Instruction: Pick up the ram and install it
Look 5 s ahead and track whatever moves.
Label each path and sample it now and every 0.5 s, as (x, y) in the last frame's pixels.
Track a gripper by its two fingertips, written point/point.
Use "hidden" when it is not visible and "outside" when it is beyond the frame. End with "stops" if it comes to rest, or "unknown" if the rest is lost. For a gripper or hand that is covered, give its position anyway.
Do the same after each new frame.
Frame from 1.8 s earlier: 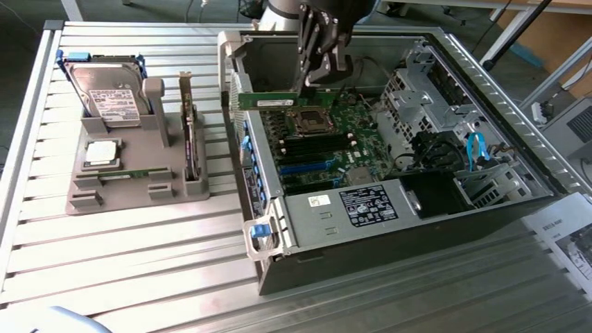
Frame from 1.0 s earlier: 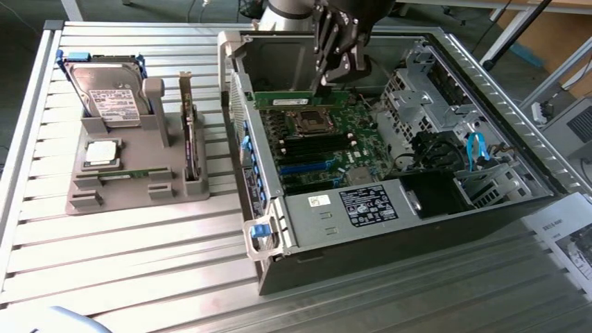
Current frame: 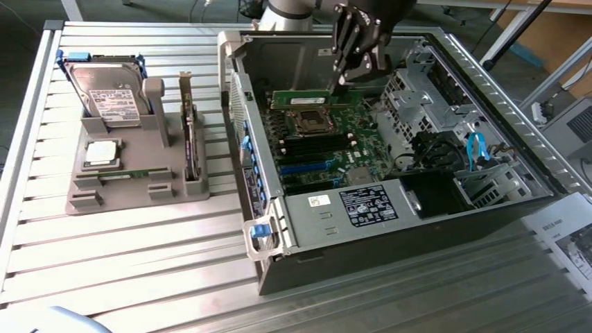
green RAM stick: (318, 97) (324, 97) (330, 96) (335, 96) (339, 95) (339, 95) (341, 96) (343, 96) (343, 96) (342, 94) (341, 91)
gripper: (334, 90)/(334, 90) (342, 89)/(343, 90) (350, 88)/(350, 89) (353, 88)/(354, 89) (355, 88)/(356, 89) (355, 88)/(356, 89) (357, 88)/(358, 89) (361, 88)/(361, 89) (361, 88)/(361, 88) (359, 86)/(360, 87) (357, 83)/(358, 83)

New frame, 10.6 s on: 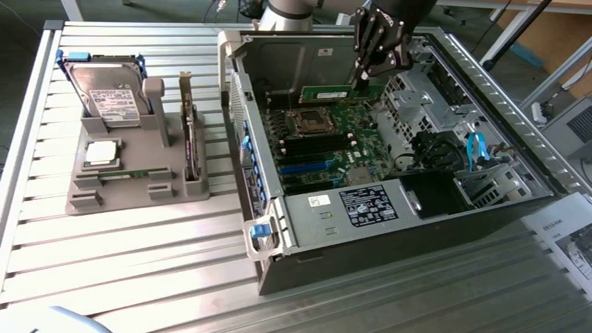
green RAM stick: (342, 93) (342, 91) (341, 90) (341, 89) (341, 88) (340, 89) (340, 91) (339, 93) (338, 96) (337, 100) (336, 103)
gripper: (357, 84)/(357, 85) (355, 83)/(356, 83) (354, 81)/(355, 82) (354, 80)/(354, 80) (354, 80)/(354, 80) (353, 80)/(354, 81) (353, 82)/(353, 83) (352, 85)/(352, 86) (350, 89)/(350, 89) (349, 92)/(349, 93) (347, 96)/(348, 96)

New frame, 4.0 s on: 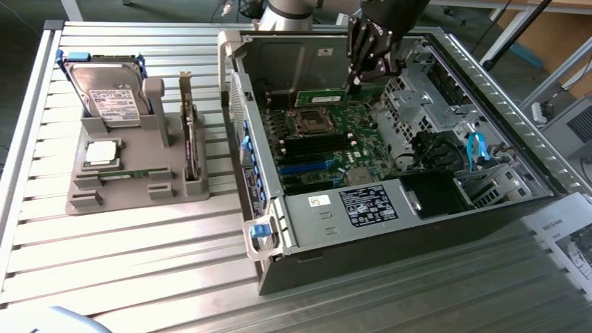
gripper: (350, 89)/(350, 89) (349, 92)/(349, 93) (347, 96)/(348, 96) (346, 99)/(346, 100) stops

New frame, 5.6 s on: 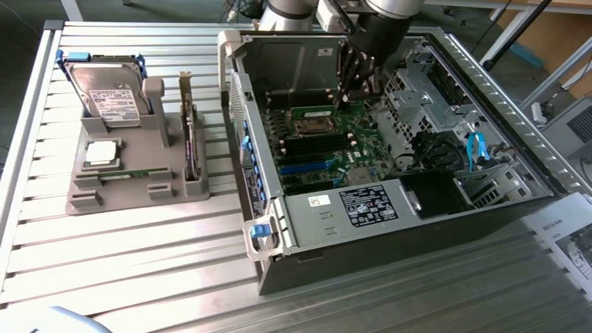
green RAM stick: (330, 111) (330, 115) (329, 118) (328, 119) (329, 120) (330, 120) (331, 121) (332, 122) (332, 124) (330, 126) (330, 128)
gripper: (340, 105)/(340, 105) (339, 109)/(339, 109) (337, 112)/(338, 113) (337, 114)/(337, 114) (338, 114)/(338, 114) (341, 113)/(341, 114) (341, 113)/(342, 114) (341, 115)/(341, 115) (340, 117)/(340, 118) (339, 120)/(339, 121) (338, 123)/(339, 123)

